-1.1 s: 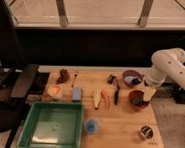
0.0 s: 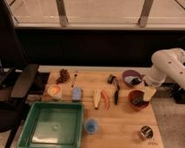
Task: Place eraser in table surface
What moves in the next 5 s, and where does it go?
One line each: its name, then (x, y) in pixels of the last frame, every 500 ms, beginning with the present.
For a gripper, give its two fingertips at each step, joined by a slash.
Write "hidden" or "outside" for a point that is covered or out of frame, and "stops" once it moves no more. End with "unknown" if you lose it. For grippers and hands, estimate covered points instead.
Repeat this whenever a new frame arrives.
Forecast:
black eraser: (140, 100) (140, 100) (140, 100) (140, 100) (140, 100) (140, 100) (140, 100) (140, 100) (140, 99) (140, 99) (140, 96)
robot's right gripper: (145, 100)/(144, 82) (145, 100)/(144, 82) (145, 100)/(144, 82) (145, 100)/(143, 82) (146, 103)/(136, 86) (150, 105)/(143, 87) (150, 104)/(145, 85) (147, 104)/(143, 86) (146, 105)/(143, 88) (146, 100)/(144, 93) (146, 96)/(146, 95)

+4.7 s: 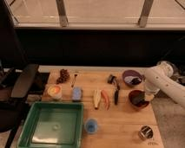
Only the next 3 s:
black eraser: (140, 99) (139, 94) (137, 91) (128, 100) (120, 111) (118, 114) (117, 117)
robot's right gripper: (146, 98)/(145, 95) (147, 93)/(147, 92) (146, 88)/(146, 87) (136, 96)/(136, 95) (128, 108)/(127, 106) (125, 121)/(122, 108) (125, 125)/(122, 106)

